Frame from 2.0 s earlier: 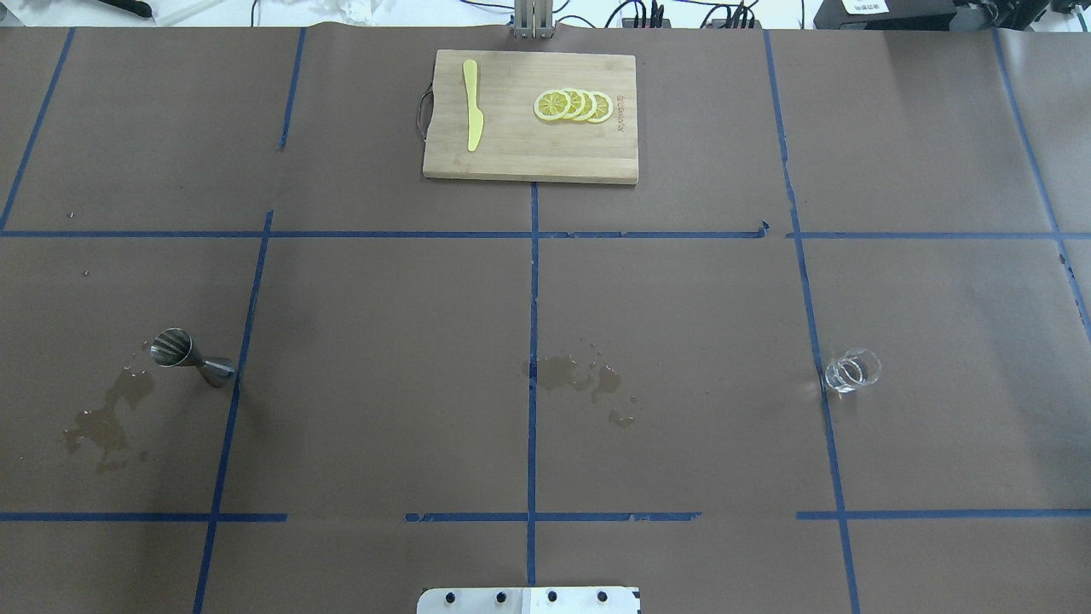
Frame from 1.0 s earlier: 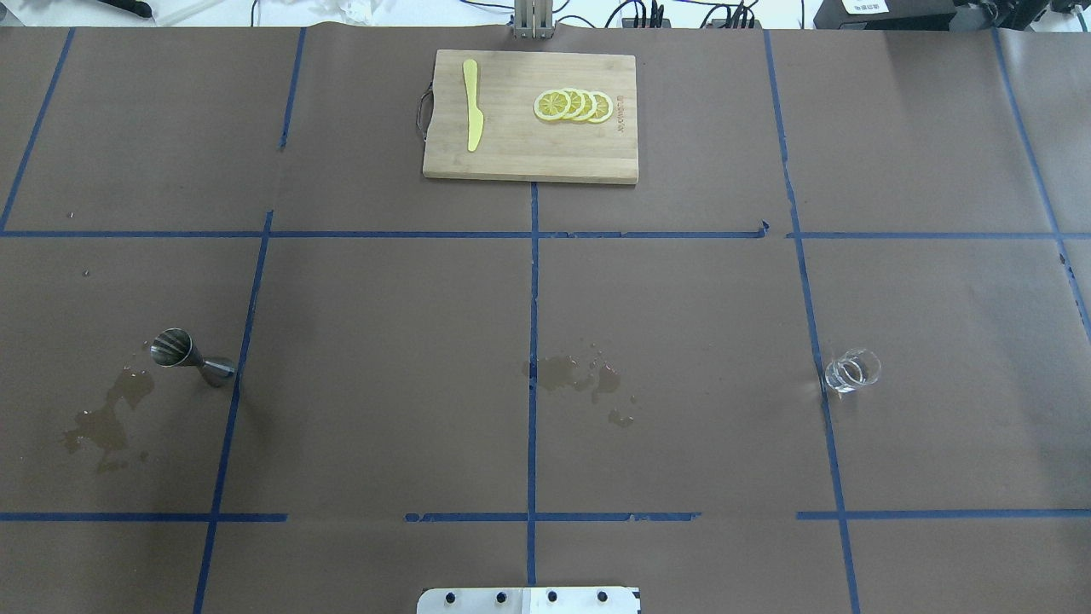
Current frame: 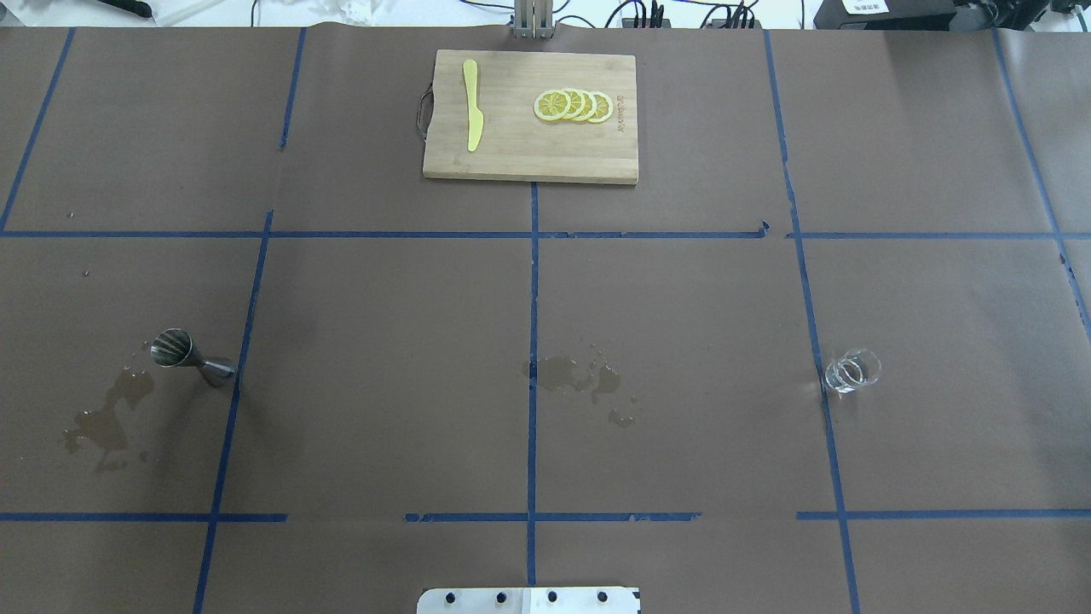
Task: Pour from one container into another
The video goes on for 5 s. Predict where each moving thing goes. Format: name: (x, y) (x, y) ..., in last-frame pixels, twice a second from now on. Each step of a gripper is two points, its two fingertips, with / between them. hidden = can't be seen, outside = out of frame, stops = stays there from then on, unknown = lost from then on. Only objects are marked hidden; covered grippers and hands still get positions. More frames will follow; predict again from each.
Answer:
robot's left gripper: outside outside/(22, 200) (52, 199)/(111, 218) (80, 237)/(142, 251) (118, 285)/(180, 302) (117, 324)/(182, 341) (118, 352)/(182, 365) (117, 362)/(181, 375) (138, 366)/(202, 378) (142, 363)/(206, 374) (147, 365)/(212, 376)

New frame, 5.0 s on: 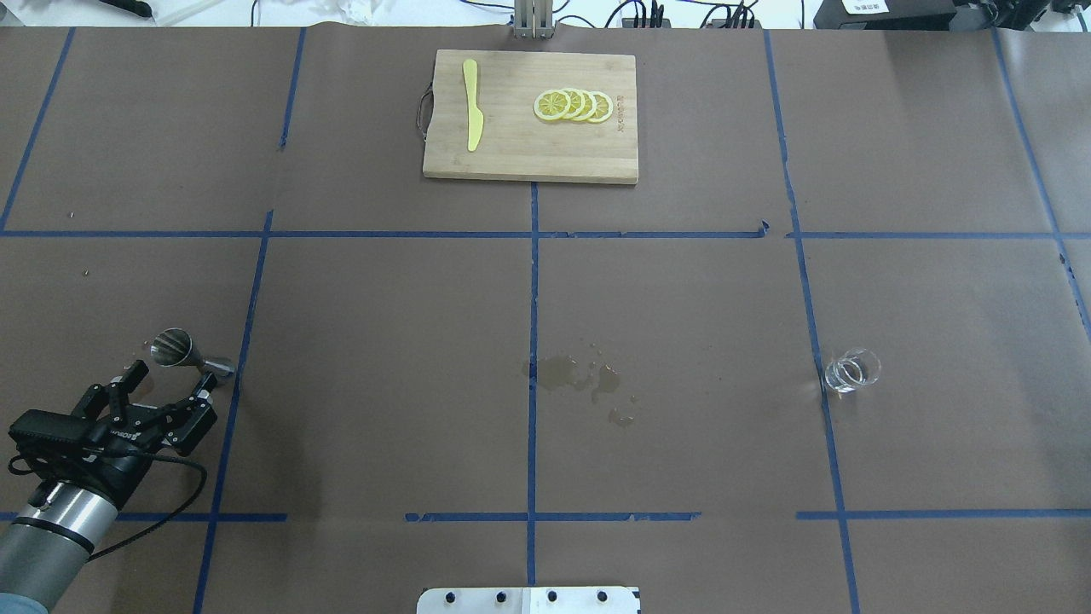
steel jigger: (189, 355) (189, 355) (189, 355) (189, 355) (189, 355) (190, 354) (193, 349) (198, 340) (256, 330) (315, 304) (349, 294)
robot's left gripper: (147, 365)/(212, 376) (165, 368)/(228, 379) (174, 364)/(237, 376) (163, 349)/(227, 359) (166, 346)/(228, 356) (182, 348)/(232, 357) (204, 342)/(218, 345) (205, 333)/(218, 335) (270, 321)/(284, 326) (331, 294)/(345, 299) (361, 288)/(374, 294)
robot's right gripper: outside outside outside outside outside outside outside outside outside (1067, 277)/outside (903, 280)/(951, 279)

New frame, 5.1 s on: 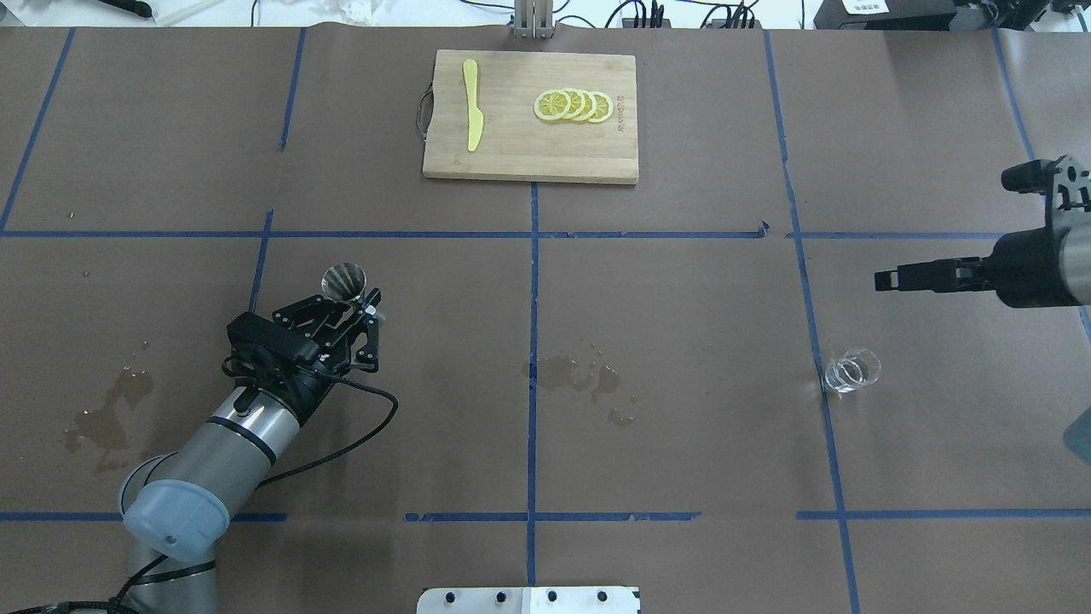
robot's right gripper: (869, 287)/(918, 286) (767, 343)/(825, 334) (765, 363)/(833, 357) (811, 361)/(875, 365) (829, 366)/(890, 371) (833, 371)/(897, 373) (831, 377)/(895, 377) (824, 381)/(889, 381) (813, 382)/(878, 381) (818, 371)/(883, 371) (814, 370)/(879, 371)

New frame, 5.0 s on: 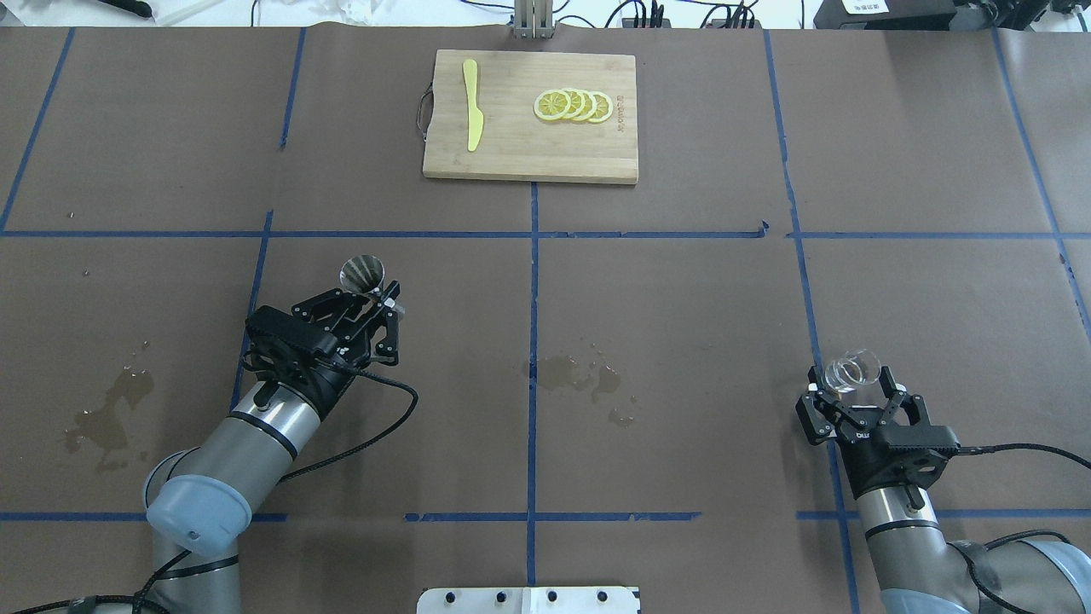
steel jigger: (372, 287) (372, 287) (372, 287) (372, 287) (371, 287) (368, 288) (367, 288) (369, 288) (401, 299) (452, 289) (475, 299)
small clear glass beaker: (852, 372) (852, 372) (852, 372) (852, 372) (847, 369) (829, 352) (799, 334) (735, 325) (677, 331) (611, 337) (601, 311)
robot's left gripper: (382, 280)/(396, 286) (381, 280)/(395, 286) (381, 280)/(395, 286) (381, 280)/(395, 286) (381, 280)/(395, 286) (378, 281)/(392, 287) (373, 276)/(388, 282) (370, 275)/(384, 281) (415, 286)/(428, 297) (462, 279)/(473, 291) (479, 288)/(490, 300)
robot's right gripper: (814, 370)/(879, 371) (815, 368)/(880, 368) (815, 365)/(877, 366) (820, 362)/(875, 363) (826, 356)/(862, 356) (806, 339)/(842, 338) (768, 325)/(808, 321) (698, 316)/(739, 308) (644, 323)/(685, 313) (582, 330)/(624, 315) (570, 311)/(612, 295)

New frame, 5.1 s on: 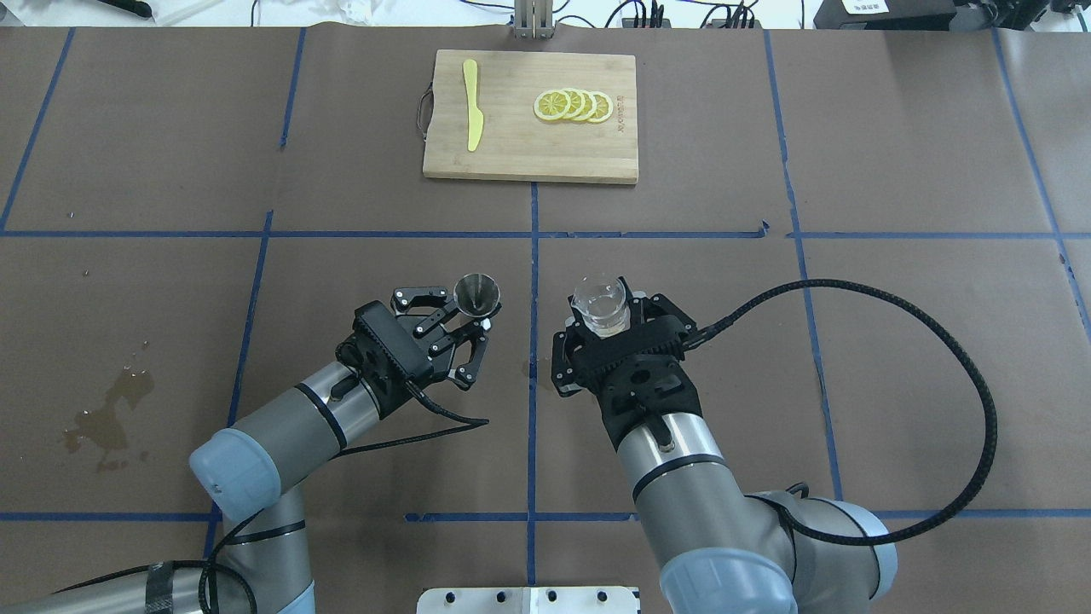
steel jigger: (479, 302) (526, 313) (543, 304) (551, 295) (560, 293) (569, 292) (573, 292) stops
small clear glass beaker: (600, 305) (610, 251) (617, 239) (622, 236) (619, 244) (616, 252) (614, 258) (614, 256) stops
robot's left gripper: (487, 294)/(498, 306) (533, 307)/(543, 319) (553, 297)/(564, 310) (556, 288)/(567, 300) (568, 287)/(579, 299) (574, 286)/(585, 298) (577, 286)/(588, 298) stops
robot's right gripper: (574, 299)/(616, 283) (587, 247)/(628, 231) (596, 236)/(638, 219) (599, 241)/(641, 223) (599, 248)/(640, 230) (595, 251)/(636, 232) (595, 256)/(635, 236) (595, 256)/(635, 236) (596, 255)/(635, 233) stops

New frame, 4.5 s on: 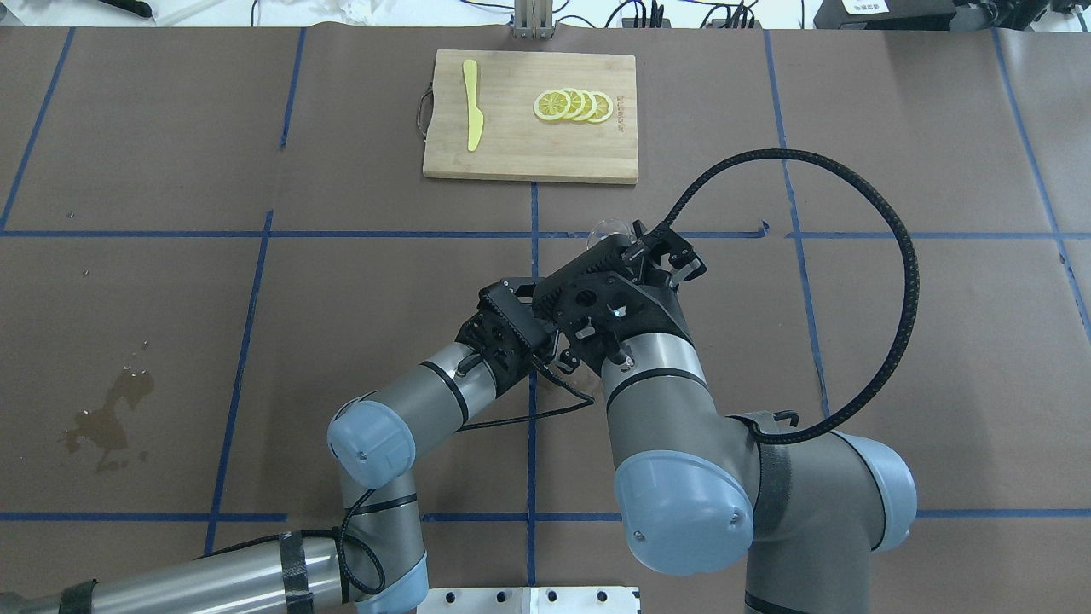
small clear glass beaker: (614, 249) (615, 248) (617, 246) (618, 244) (617, 241) (614, 237) (612, 234) (615, 229) (619, 224) stops
robot's right gripper: (600, 253)/(636, 229) (601, 252)/(637, 226) (603, 251)/(637, 223) (610, 249)/(641, 220) (610, 247)/(640, 216) (612, 244)/(640, 212) (613, 241)/(641, 209) (615, 238)/(641, 204) (619, 231)/(644, 198) (621, 226)/(645, 191) (623, 223)/(646, 188)

